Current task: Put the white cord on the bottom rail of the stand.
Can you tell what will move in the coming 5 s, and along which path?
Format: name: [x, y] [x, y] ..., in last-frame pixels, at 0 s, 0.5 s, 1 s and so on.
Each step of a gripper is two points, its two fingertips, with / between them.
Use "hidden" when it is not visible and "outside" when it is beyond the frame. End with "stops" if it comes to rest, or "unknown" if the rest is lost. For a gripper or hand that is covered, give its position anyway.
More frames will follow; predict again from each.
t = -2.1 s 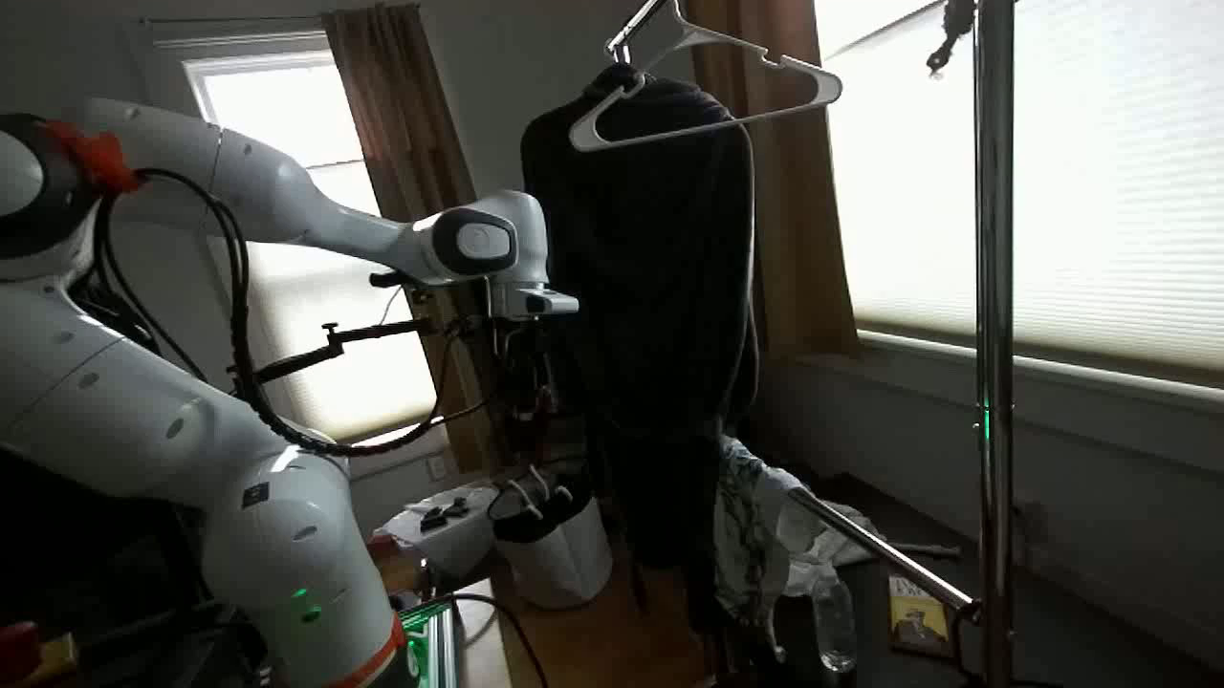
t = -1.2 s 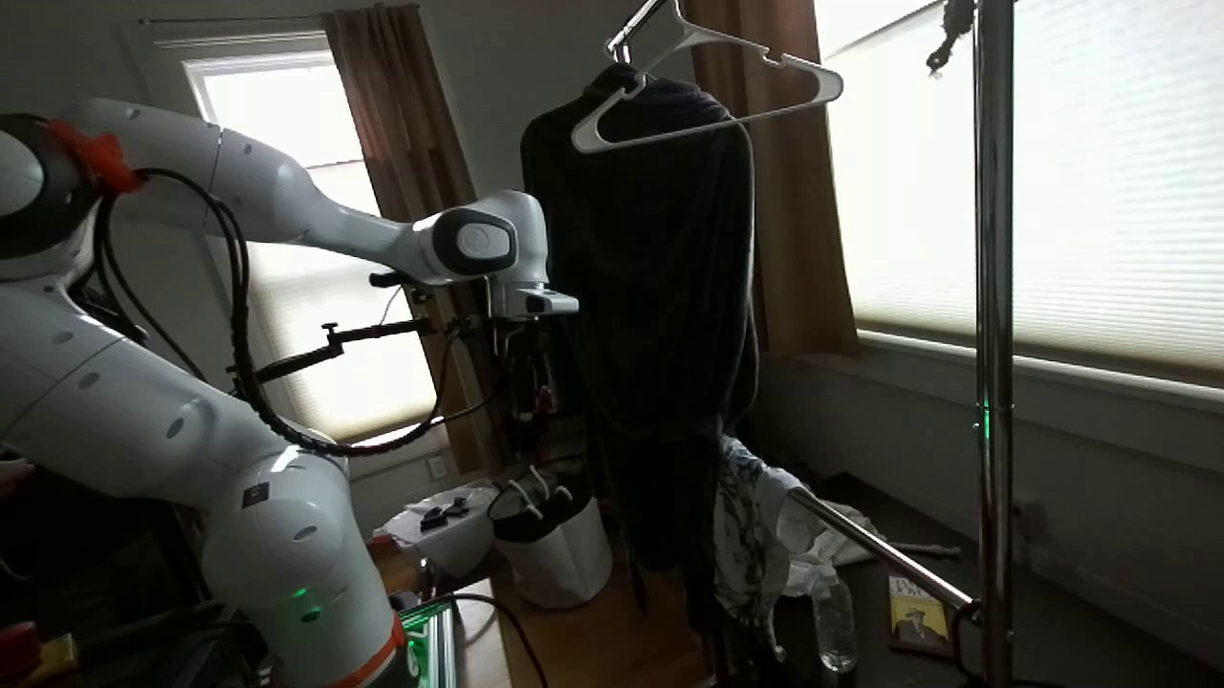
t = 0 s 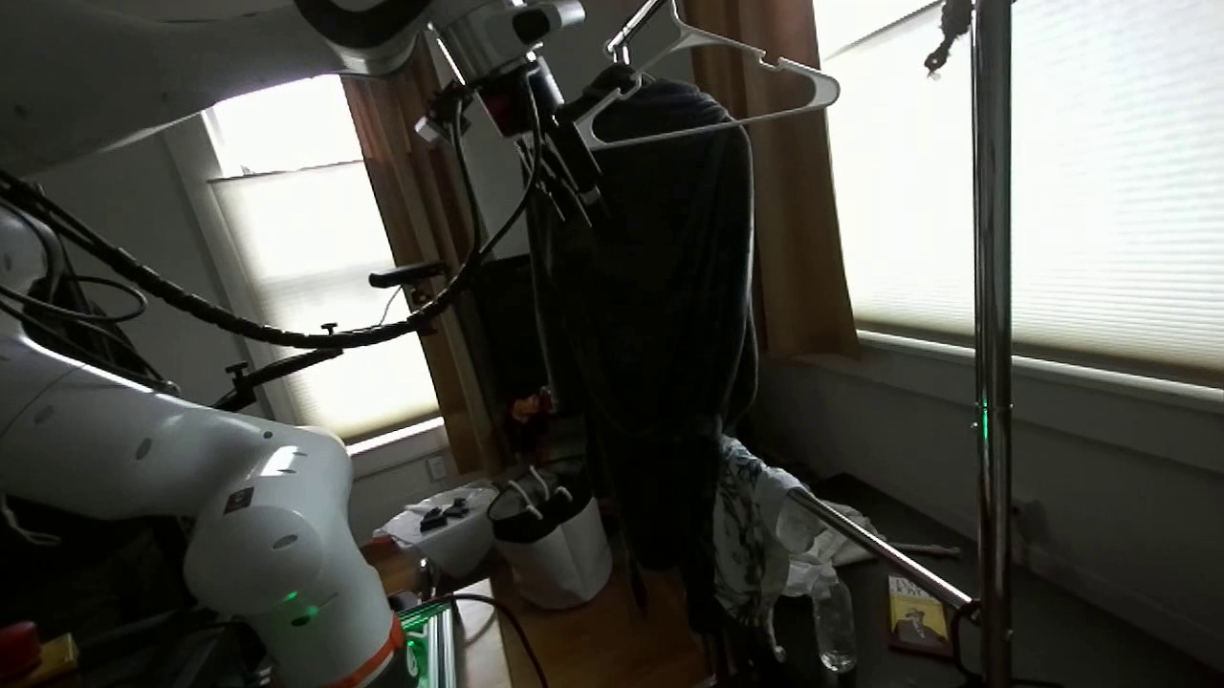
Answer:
gripper: [605, 224]/[577, 220] [621, 164]/[593, 158] outside outside outside outside outside outside outside outside outside

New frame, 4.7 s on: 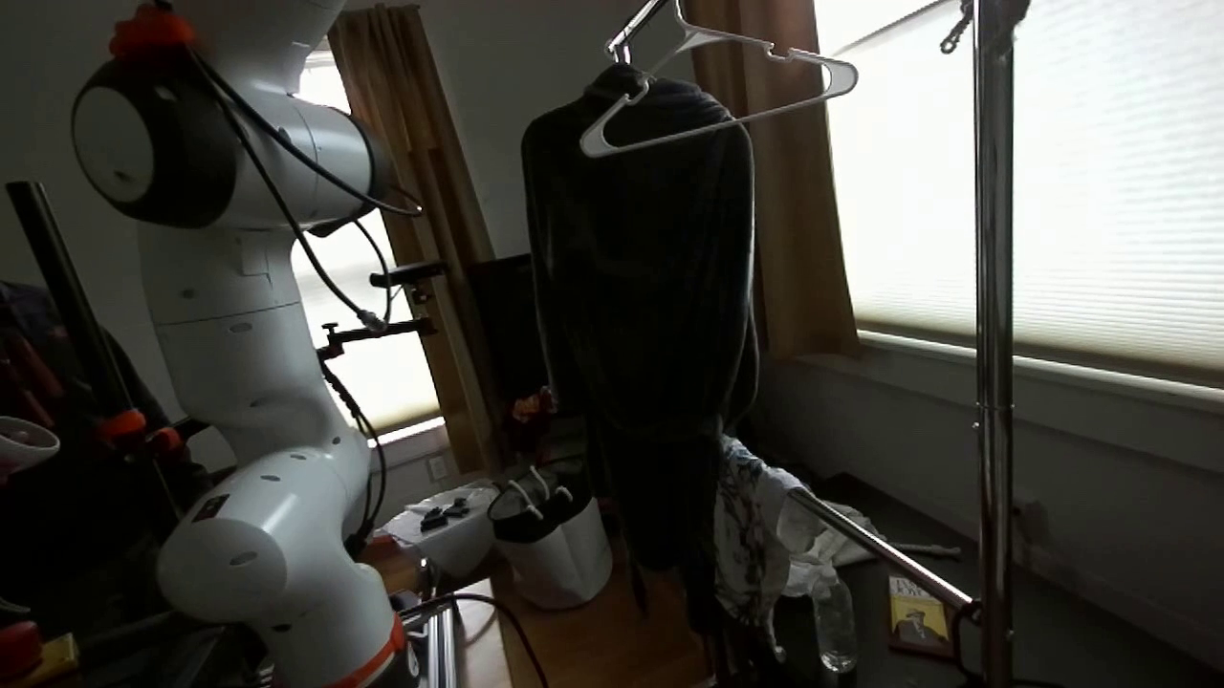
white braided cord: [979, 8] [957, 8] [973, 10] [867, 24] [760, 38] [693, 91] [705, 221] [752, 262] [726, 308] [724, 388] [737, 390]
gripper: outside outside outside outside outside outside [766, 75]/[754, 83] [760, 108]/[748, 114] [733, 192]/[724, 194] [741, 289]/[733, 289] [746, 300]/[739, 298]

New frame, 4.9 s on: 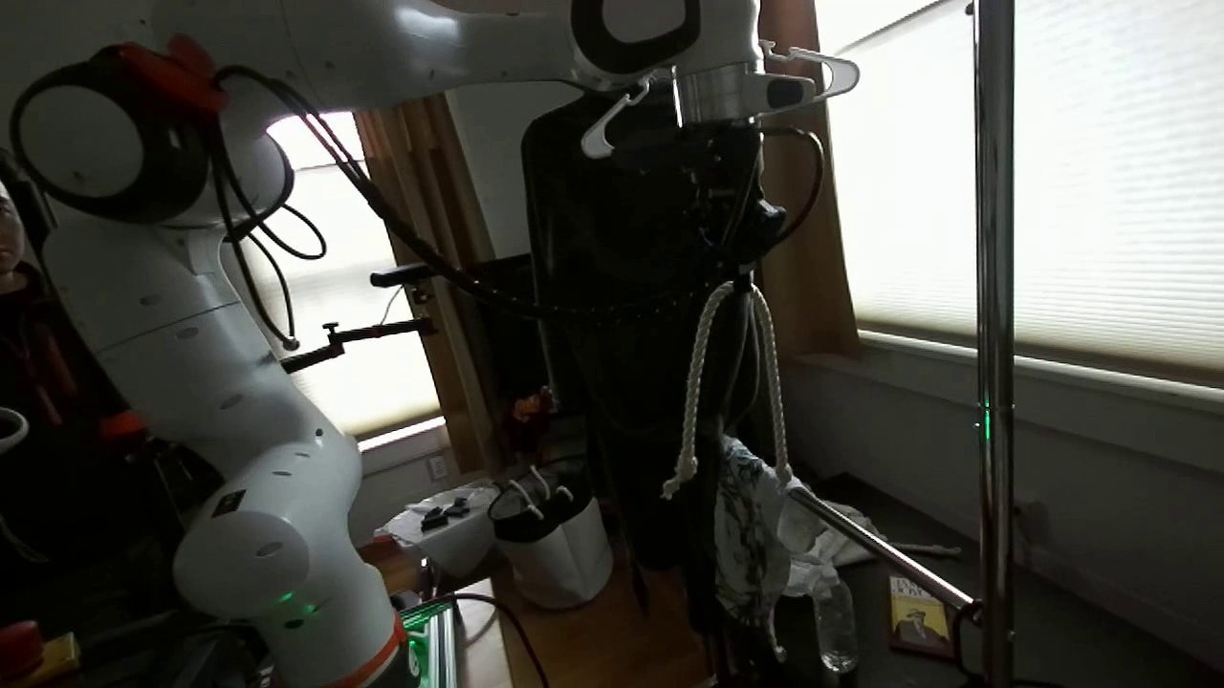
white braided cord: [732, 388] [764, 400] [799, 406] [831, 393] [790, 461] [816, 506] [817, 546] [818, 575] [807, 583] stops
gripper: [744, 295]/[737, 293] [780, 322]/[775, 320] [818, 319]/[813, 316] [827, 332]/[822, 329] [809, 379]/[805, 376] [835, 430]/[830, 427] [831, 472]/[826, 469] [837, 490]/[817, 472] [869, 393]/[817, 368] [843, 376]/[789, 354] [783, 366]/[732, 342]

